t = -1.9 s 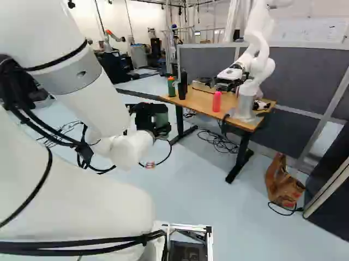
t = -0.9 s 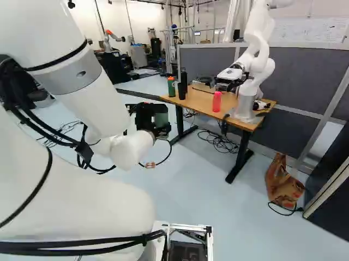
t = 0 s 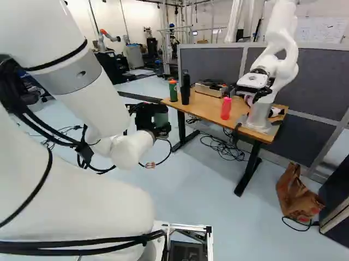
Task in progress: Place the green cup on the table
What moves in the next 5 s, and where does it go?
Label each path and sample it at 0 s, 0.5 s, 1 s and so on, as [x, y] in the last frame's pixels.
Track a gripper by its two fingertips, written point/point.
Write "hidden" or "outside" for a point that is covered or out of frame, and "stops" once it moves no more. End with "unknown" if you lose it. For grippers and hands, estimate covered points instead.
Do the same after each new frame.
green cup: [161, 122] [161, 122] [161, 119] [167, 112] [174, 106] [182, 102] [192, 99] [201, 97] [204, 97] [203, 103] [202, 108]
left gripper: [170, 127]/[159, 114] [170, 127]/[159, 114] [171, 125]/[159, 111] [175, 118]/[164, 105] [181, 112]/[171, 100] [189, 108]/[179, 97] [197, 104]/[188, 94] [204, 102]/[196, 93] [207, 102]/[198, 93] [207, 107]/[197, 97] [207, 111]/[197, 102]
right gripper: [230, 97]/[254, 103] [245, 115]/[280, 126] [252, 126]/[293, 142] stops

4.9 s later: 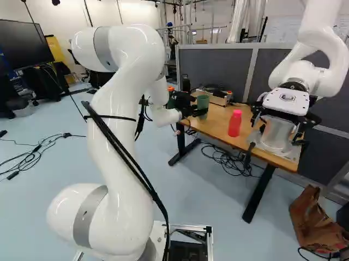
left gripper: [207, 110]/[197, 102] [208, 114]/[197, 104] [209, 116]/[195, 103] [209, 116]/[194, 101] [209, 118]/[194, 102] [208, 122]/[192, 105] [206, 123]/[189, 105] [203, 123]/[186, 104] [200, 123]/[183, 103] [191, 123]/[178, 104] [183, 125]/[173, 106]

